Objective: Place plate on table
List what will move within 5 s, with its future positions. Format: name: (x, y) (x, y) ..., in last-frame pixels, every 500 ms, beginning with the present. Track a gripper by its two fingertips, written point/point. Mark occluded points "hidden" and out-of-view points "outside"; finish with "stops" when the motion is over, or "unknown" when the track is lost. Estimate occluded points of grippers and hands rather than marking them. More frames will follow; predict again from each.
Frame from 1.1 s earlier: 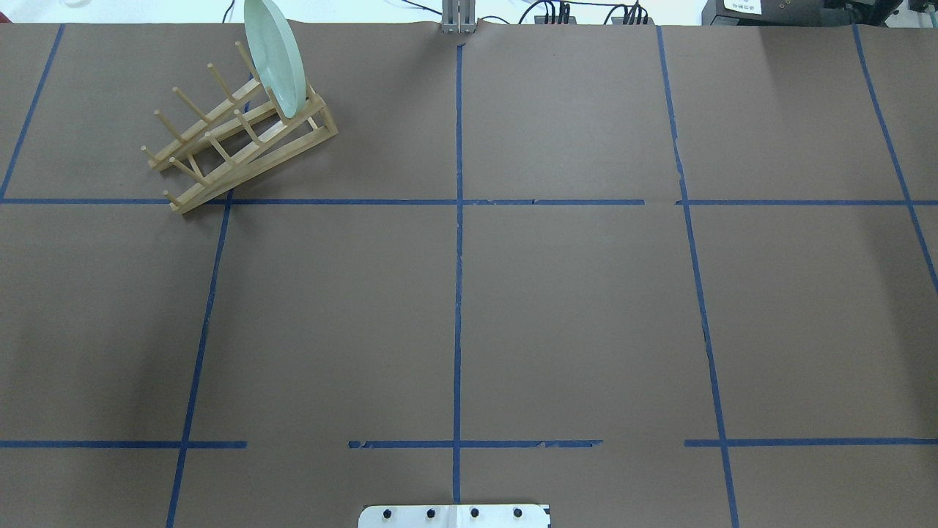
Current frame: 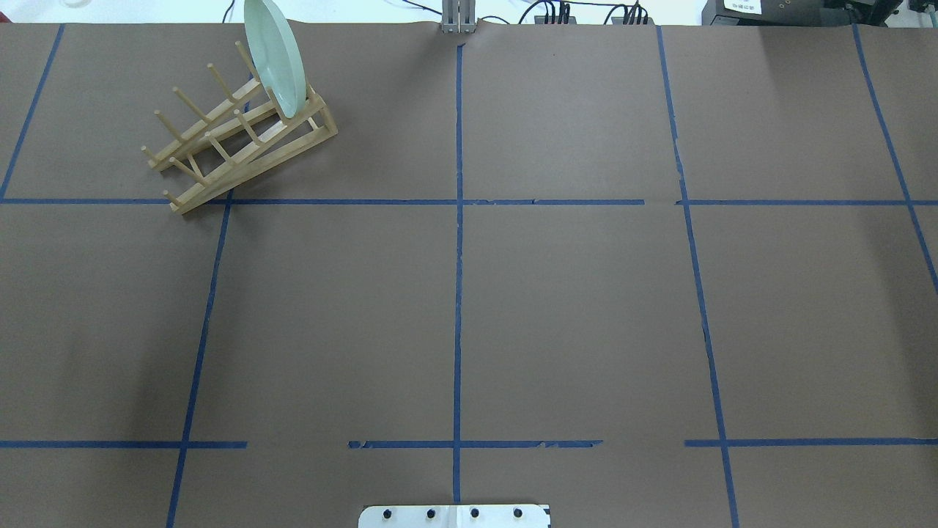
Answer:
pale green plate: (274, 56) (274, 56) (274, 56) (274, 56) (274, 56) (274, 54) (272, 34) (251, 0) (265, 55) (308, 182) (320, 276)
robot's left gripper: outside outside/(8, 64) (130, 22)/outside (227, 7)/outside (249, 24)/outside (263, 34)/outside outside outside outside (340, 144)/(343, 140) (367, 238)/(371, 236)

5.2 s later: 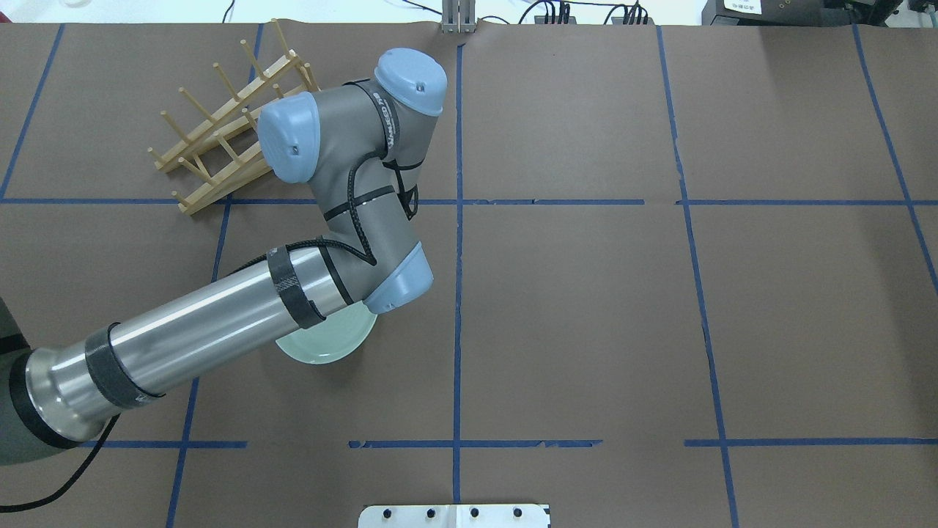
robot's left gripper: (363, 263)/(366, 261) (364, 296)/(368, 295) (355, 263)/(370, 258) (306, 178)/(357, 157) (98, 78)/(171, 71) outside outside outside outside outside outside

